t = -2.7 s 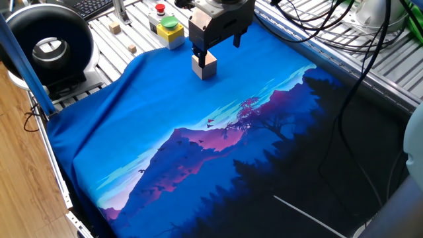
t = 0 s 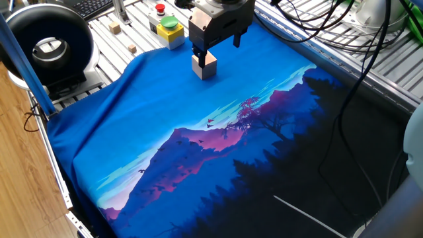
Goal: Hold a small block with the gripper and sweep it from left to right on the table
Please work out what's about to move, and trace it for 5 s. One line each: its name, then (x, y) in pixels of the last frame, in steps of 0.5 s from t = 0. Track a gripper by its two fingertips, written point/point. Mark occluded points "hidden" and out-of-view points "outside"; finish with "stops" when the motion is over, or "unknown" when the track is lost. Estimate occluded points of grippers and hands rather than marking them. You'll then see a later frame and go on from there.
gripper: (204, 65)/(236, 48) (204, 65)/(236, 48) (204, 65)/(236, 48) (204, 65)/(236, 48) (204, 65)/(236, 48) (204, 65)/(236, 48) (218, 59)/(220, 58) (216, 62)/(218, 61) stops

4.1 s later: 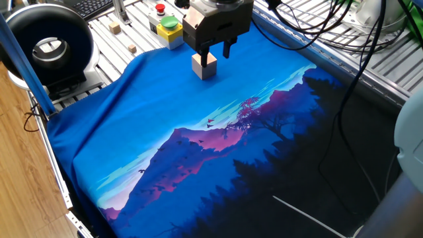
gripper: (216, 62)/(218, 61) (216, 62)/(218, 61) (215, 61)/(217, 60) (216, 60)/(219, 59) (218, 57)/(220, 56) (218, 54)/(221, 52) (212, 48)/(214, 47) (201, 47)/(202, 45) (189, 46)/(191, 45) (187, 49)/(189, 48) (194, 52)/(196, 51)

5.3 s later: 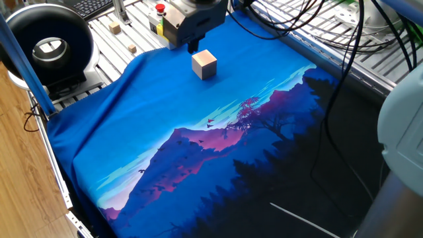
gripper: (192, 51)/(194, 50) (193, 44)/(194, 43) (194, 42)/(199, 38) (198, 40)/(203, 36) (201, 42)/(211, 35) (202, 42)/(212, 34) (198, 43)/(208, 36) (192, 46)/(209, 37) (192, 45)/(209, 36) (195, 45)/(212, 36) (196, 47)/(213, 38)

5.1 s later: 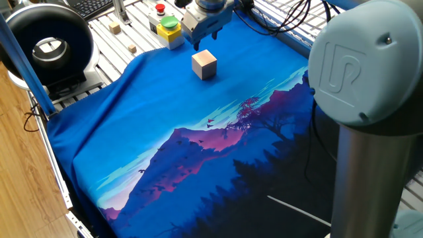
gripper: (196, 47)/(212, 38) (191, 49)/(212, 38) (189, 50)/(211, 39) (189, 52)/(210, 40) (190, 56)/(211, 44) (190, 60)/(211, 48) (191, 61)/(207, 52) (191, 63)/(206, 54) (195, 62)/(204, 58) (200, 61)/(201, 60) (198, 62)/(200, 61)

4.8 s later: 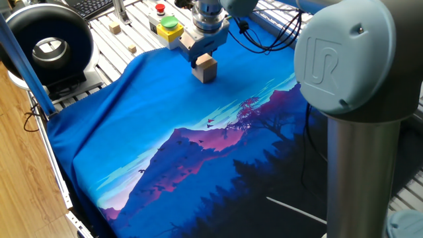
large wooden cube: (204, 68) (202, 70) (199, 71) (196, 71) (189, 73) (184, 76) (175, 81) (169, 84) (161, 87) stops
gripper: (199, 62)/(201, 61) (197, 62)/(199, 62) (193, 64)/(195, 63) (190, 64)/(192, 64) (185, 66)/(187, 66) (179, 69)/(181, 68) (172, 73)/(174, 72) (164, 77)/(166, 77) (159, 80)/(161, 79) (157, 81)/(159, 80) (150, 82)/(164, 79)

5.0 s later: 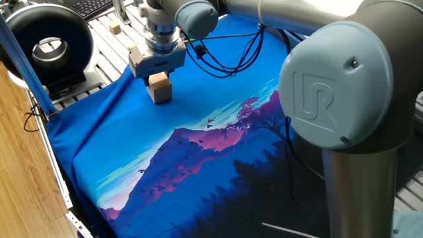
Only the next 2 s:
gripper: (150, 82)/(163, 78) (146, 82)/(165, 76) (144, 81)/(164, 76) (150, 75)/(157, 73) (163, 70)/(170, 68)

